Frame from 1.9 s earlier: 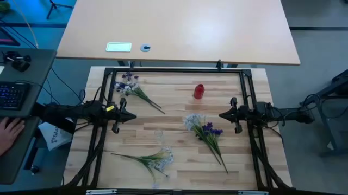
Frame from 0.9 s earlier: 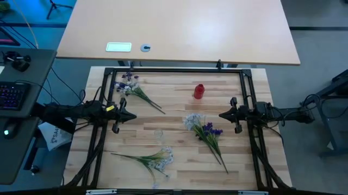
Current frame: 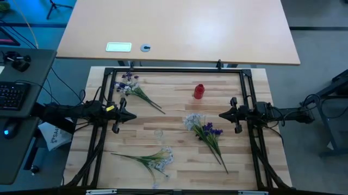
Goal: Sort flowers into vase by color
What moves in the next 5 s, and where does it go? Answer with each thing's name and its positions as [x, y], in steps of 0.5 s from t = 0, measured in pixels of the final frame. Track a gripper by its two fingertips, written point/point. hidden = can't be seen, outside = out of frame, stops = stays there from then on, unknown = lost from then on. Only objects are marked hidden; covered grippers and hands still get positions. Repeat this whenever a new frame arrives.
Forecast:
purple flower bunch: [213, 141] [213, 141] [213, 141] [213, 141] [214, 141] [215, 141] [216, 122] [215, 97] [203, 68] [206, 56] [210, 58]
light blue flower bunch: [200, 132] [200, 132] [200, 132] [200, 132] [200, 132] [200, 132] [203, 128] [207, 124] stops
robot's right gripper: [219, 116]/[219, 116] [227, 108]/[227, 108] [224, 113]/[224, 113] [224, 157]/[224, 157] [216, 154]/[221, 150] [216, 151]/[221, 147] [230, 136]/[230, 136] [213, 109]/[213, 109] [195, 76]/[195, 76] [203, 73]/[203, 73] [206, 66]/[206, 66]

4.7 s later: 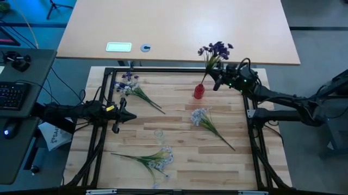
purple flower bunch: [213, 57] [208, 58] [206, 64] [205, 70] [203, 76] stops
robot's left gripper: [136, 117]/[136, 117] [136, 117]/[136, 117] [136, 117]/[136, 117] [136, 117]/[136, 117] [136, 117]/[136, 117] [135, 114]/[135, 114] [131, 98]/[131, 98] [145, 100]/[147, 104] [146, 94]/[150, 97] [150, 99]/[151, 103] [152, 103]/[151, 108]
robot's right gripper: [206, 69]/[206, 69] [204, 68]/[204, 68] [203, 72]/[203, 72] [201, 82]/[205, 77] [214, 100]/[218, 94] [214, 124]/[214, 120] [204, 128]/[205, 127] [198, 125]/[198, 123] [197, 114]/[197, 112] [195, 111]/[196, 109] [194, 102]/[195, 101]

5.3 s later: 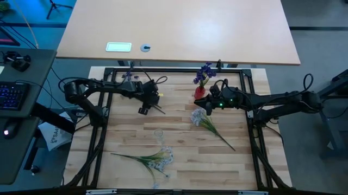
spreading purple flower bunch: [135, 89] [135, 89] [134, 90] [133, 92] [132, 94] [131, 96] [131, 96] [131, 96] [134, 99] [137, 103] [141, 107]
white flower bunch: [136, 92] [136, 92] [135, 93] [131, 98] [126, 104] [123, 109] [128, 115] [132, 120] stops
robot's left gripper: [155, 100]/[153, 105] [154, 104]/[152, 109] [151, 108]/[151, 110] [154, 109]/[154, 109] [153, 101]/[153, 101] [142, 114]/[142, 114] [149, 122]/[149, 123] [150, 106]/[148, 113] [148, 102]/[146, 107] [147, 105]/[147, 106] [153, 92]/[153, 92]
robot's right gripper: [194, 102]/[195, 101] [194, 103]/[195, 102] [194, 104]/[195, 102] [194, 104]/[195, 102] [194, 103]/[195, 101] [195, 99]/[196, 97] [196, 98]/[197, 96] [195, 96]/[196, 94] [196, 93]/[199, 88] [195, 97]/[197, 92] [185, 93]/[186, 85]

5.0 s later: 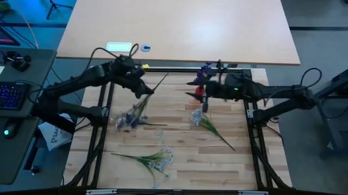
spreading purple flower bunch: [141, 107] [139, 112] [140, 113] [141, 113] [140, 113] [137, 110] [134, 107] [136, 102] [158, 90] [187, 77] [214, 69]
robot's left gripper: [153, 92]/[153, 92] [158, 91]/[158, 91] [157, 94]/[157, 94] [158, 92]/[158, 92] [158, 98]/[158, 98] [160, 93]/[160, 93] [160, 93]/[160, 93] [154, 81]/[154, 82] [138, 74]/[140, 77] [144, 86]/[145, 88] [151, 86]/[151, 88]
robot's right gripper: [185, 93]/[186, 85] [166, 94]/[166, 84] [159, 93]/[159, 85] [159, 90]/[159, 86] [160, 90]/[159, 85] [158, 92]/[158, 88] [159, 89]/[159, 88] [161, 87]/[161, 87] [185, 83]/[185, 83] [204, 100]/[204, 100] [206, 91]/[206, 91]

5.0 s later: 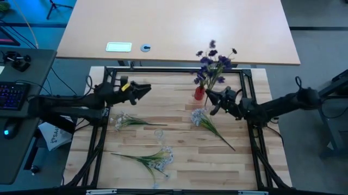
spreading purple flower bunch: [214, 69] [209, 70] [210, 66] [211, 60] [212, 54] [209, 55] [206, 57] [203, 60] [201, 62] [204, 65] [204, 66]
robot's left gripper: [151, 86]/[151, 88] [167, 87]/[170, 92] [183, 85]/[183, 85] [198, 84]/[198, 84] stops
robot's right gripper: [206, 91]/[206, 91] [202, 86]/[202, 86] [203, 84]/[203, 84] [203, 78]/[203, 78] [204, 73]/[204, 73] [203, 74]/[203, 74] [200, 76]/[200, 76] [198, 80]/[198, 80] [198, 81]/[198, 80] [200, 80]/[203, 77] [203, 78]/[206, 75]

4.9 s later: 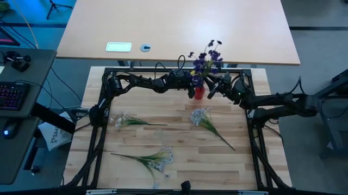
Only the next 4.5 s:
spreading purple flower bunch: [204, 66] [203, 66] [203, 67] [204, 70] [206, 72] stops
robot's left gripper: [200, 84]/[200, 84] [199, 84]/[199, 84] [199, 84]/[199, 84] [199, 81]/[199, 81] [199, 80]/[199, 80] [199, 80]/[199, 80] [199, 77]/[199, 77] [192, 67]/[192, 67] [176, 88]/[176, 88] [158, 103]/[158, 103]
robot's right gripper: [204, 78]/[206, 75] [201, 77]/[203, 74] [201, 76]/[202, 76] [202, 81]/[202, 81] [203, 84]/[203, 84] [203, 85]/[203, 85] [203, 84]/[207, 78] [213, 84]/[218, 78] [218, 95]/[222, 89] [220, 128]/[221, 124]

